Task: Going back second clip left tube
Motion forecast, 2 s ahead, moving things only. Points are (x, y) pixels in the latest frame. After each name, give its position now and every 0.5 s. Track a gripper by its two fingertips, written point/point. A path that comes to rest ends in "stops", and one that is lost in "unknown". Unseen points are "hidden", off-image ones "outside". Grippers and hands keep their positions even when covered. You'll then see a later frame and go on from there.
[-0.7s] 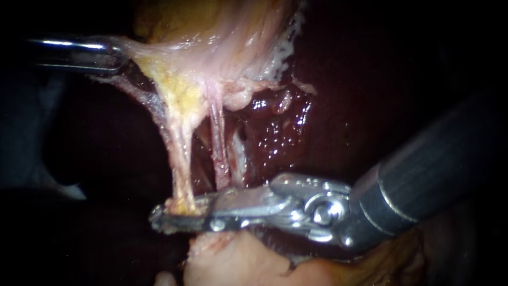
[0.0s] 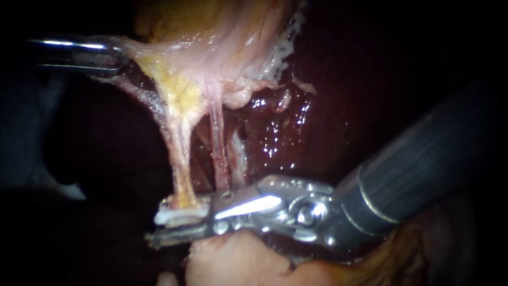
white surgical clip: (182, 214) (188, 192) (188, 191) (194, 192) (202, 195)
white surgical clip: hidden hidden (194, 204) (199, 205) (206, 207)
yellow-pink gallbladder with tubes: (205, 63) (205, 60) (205, 60) (212, 62) (223, 64)
left gripper: (127, 54)/(125, 68) (129, 54)/(127, 68) (129, 54)/(127, 68) (140, 60)/(138, 74) (156, 70)/(154, 83)
right gripper: (163, 203)/(148, 241) (204, 164)/(194, 210) (268, 148)/(264, 199) (301, 143)/(300, 193) (302, 143)/(301, 194)

